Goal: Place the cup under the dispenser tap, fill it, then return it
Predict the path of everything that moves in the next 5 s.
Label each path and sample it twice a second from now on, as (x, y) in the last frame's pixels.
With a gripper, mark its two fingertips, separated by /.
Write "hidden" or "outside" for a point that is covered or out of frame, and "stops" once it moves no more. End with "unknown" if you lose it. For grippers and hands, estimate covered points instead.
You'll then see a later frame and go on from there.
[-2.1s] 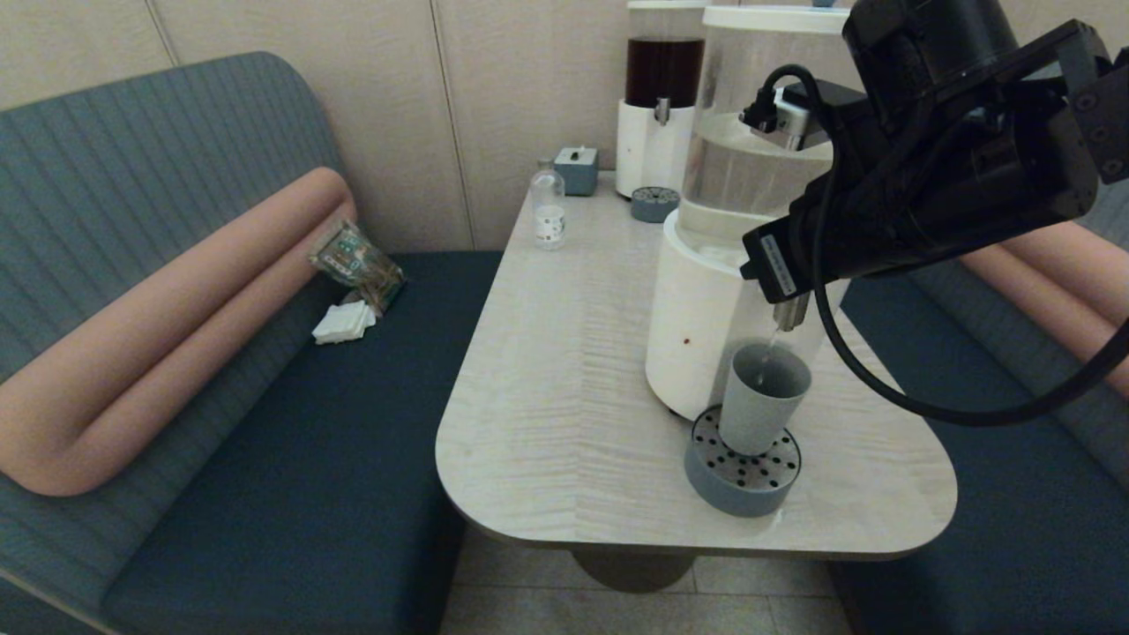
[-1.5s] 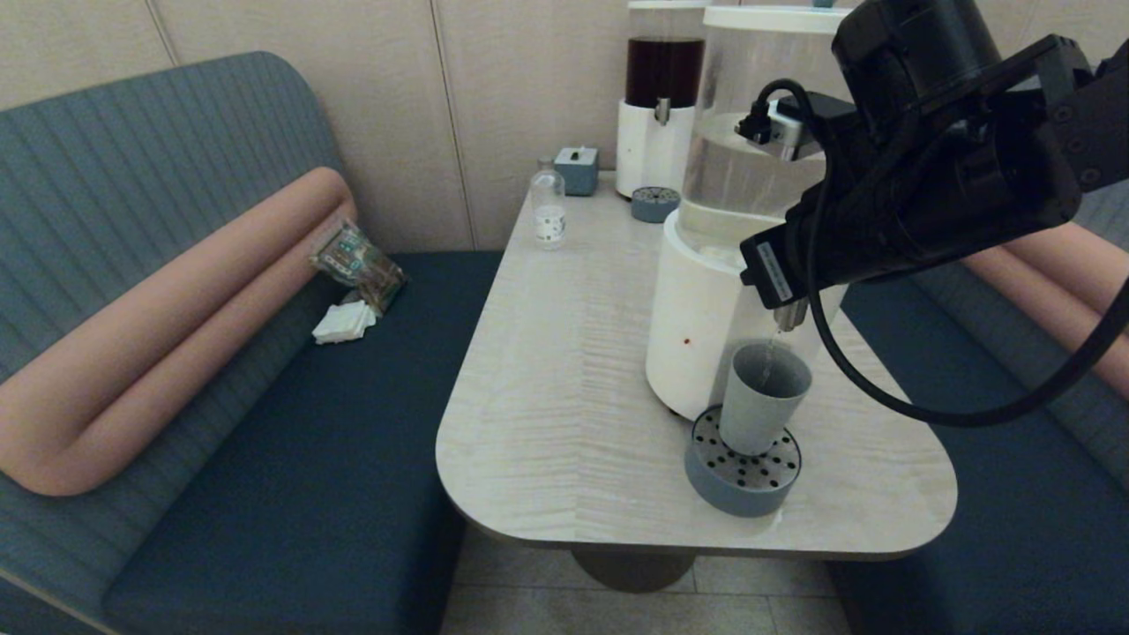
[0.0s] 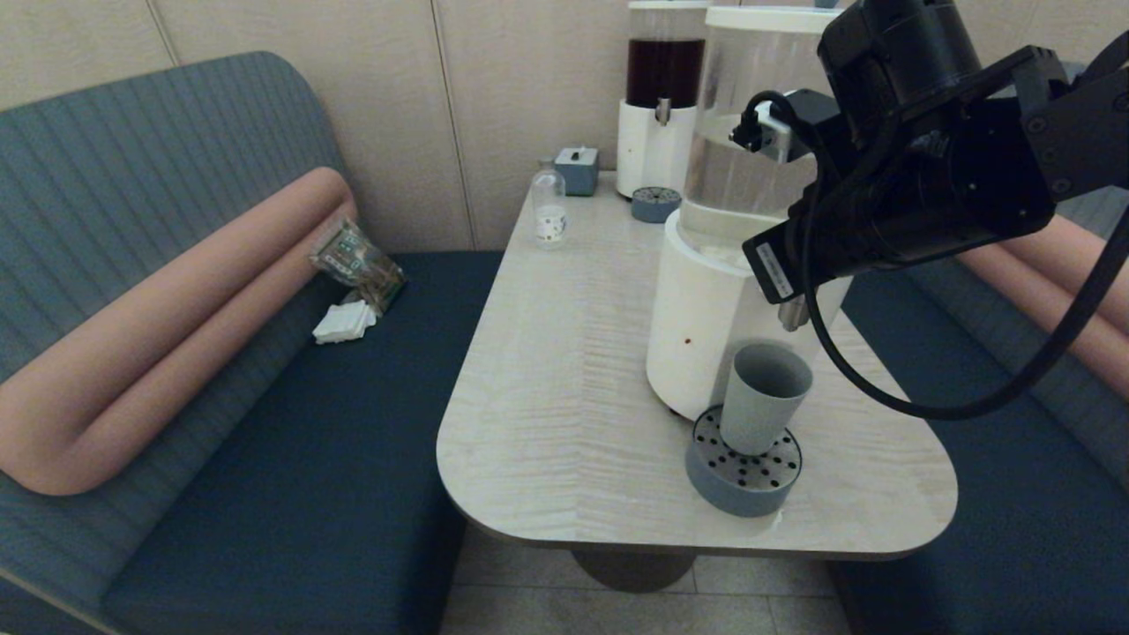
robot's right gripper: (770, 256)/(772, 255) (778, 255)/(780, 254) (776, 253)/(778, 252) (747, 202)/(749, 201) (878, 90)/(881, 90) outside stops

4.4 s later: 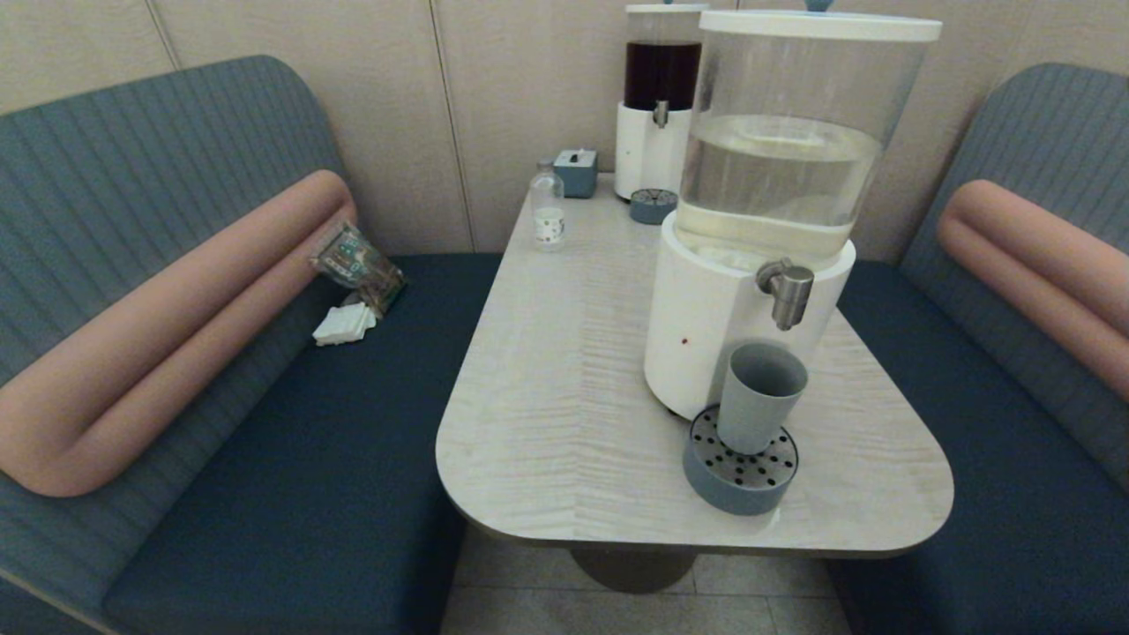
robot's left gripper: outside outside outside outside outside outside (330, 279)/(343, 294) (476, 290)/(513, 344) (631, 335)/(689, 401) (680, 361)/(748, 424) (708, 378)/(779, 444)

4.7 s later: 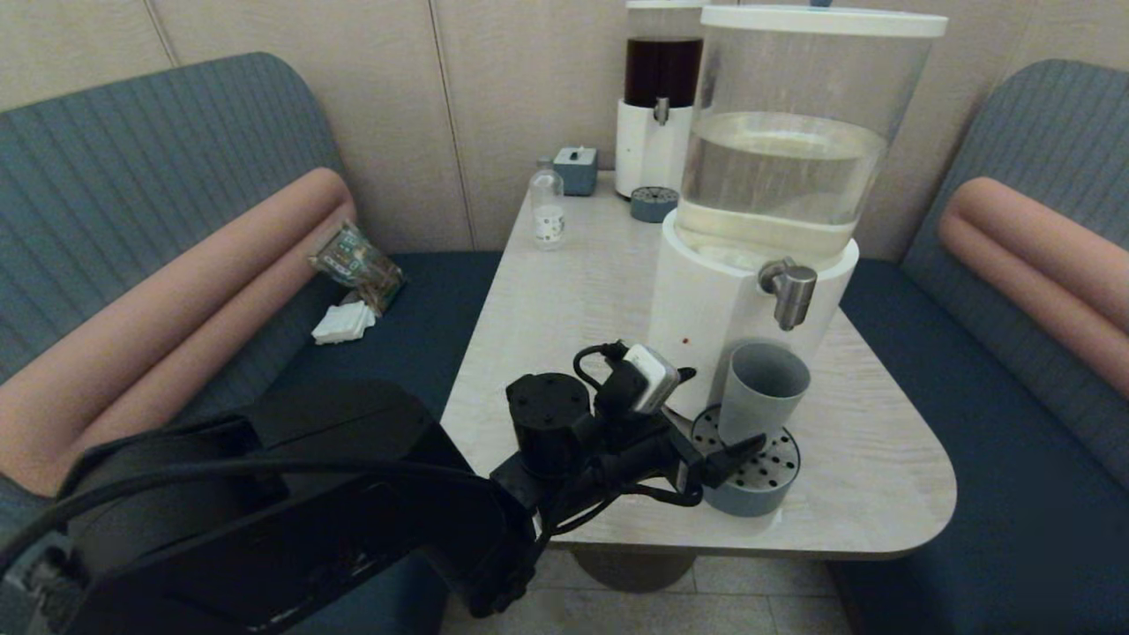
gray cup: (760, 399) (763, 398) (762, 396) (758, 394) (754, 392) (727, 389) (626, 347) (540, 309) (523, 314) (522, 331) (522, 333)
robot's left gripper: (694, 369)/(763, 433) (720, 379)/(791, 445) (735, 378)/(805, 441) (735, 365)/(806, 422) (745, 370)/(789, 404) (721, 373)/(766, 407) (622, 338)/(665, 365) (526, 289)/(562, 306) (516, 305)/(550, 319) (516, 322)/(548, 334) (509, 316)/(554, 333)

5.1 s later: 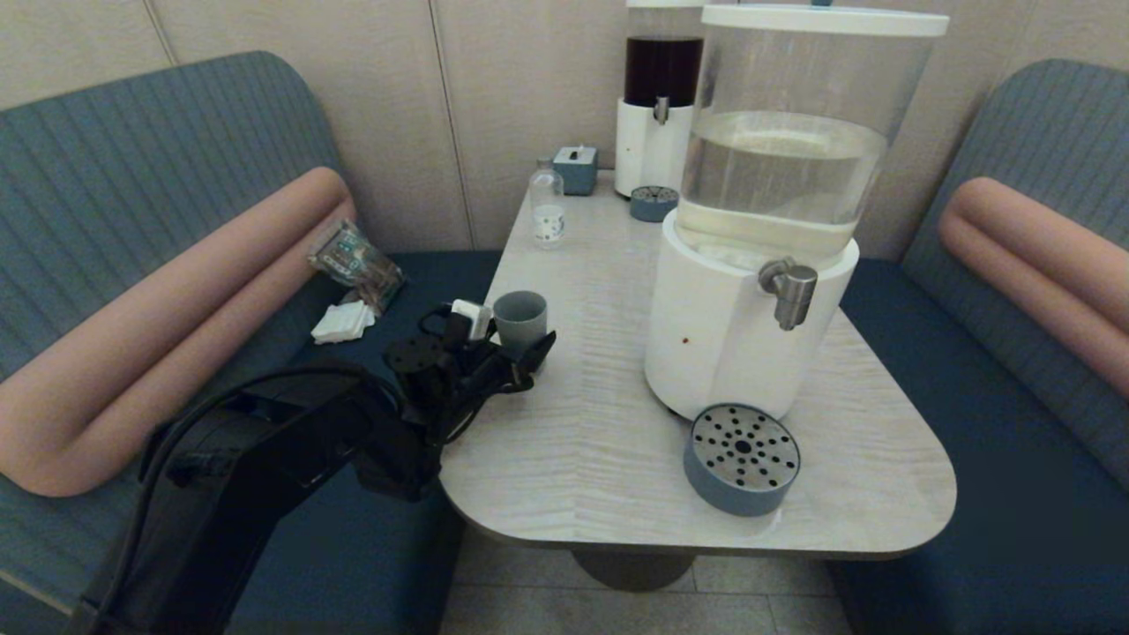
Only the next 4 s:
robot's left gripper: (508, 314)/(554, 331) (492, 331)/(545, 350) (449, 342)/(513, 364) (343, 281)/(381, 293) outside outside outside outside outside

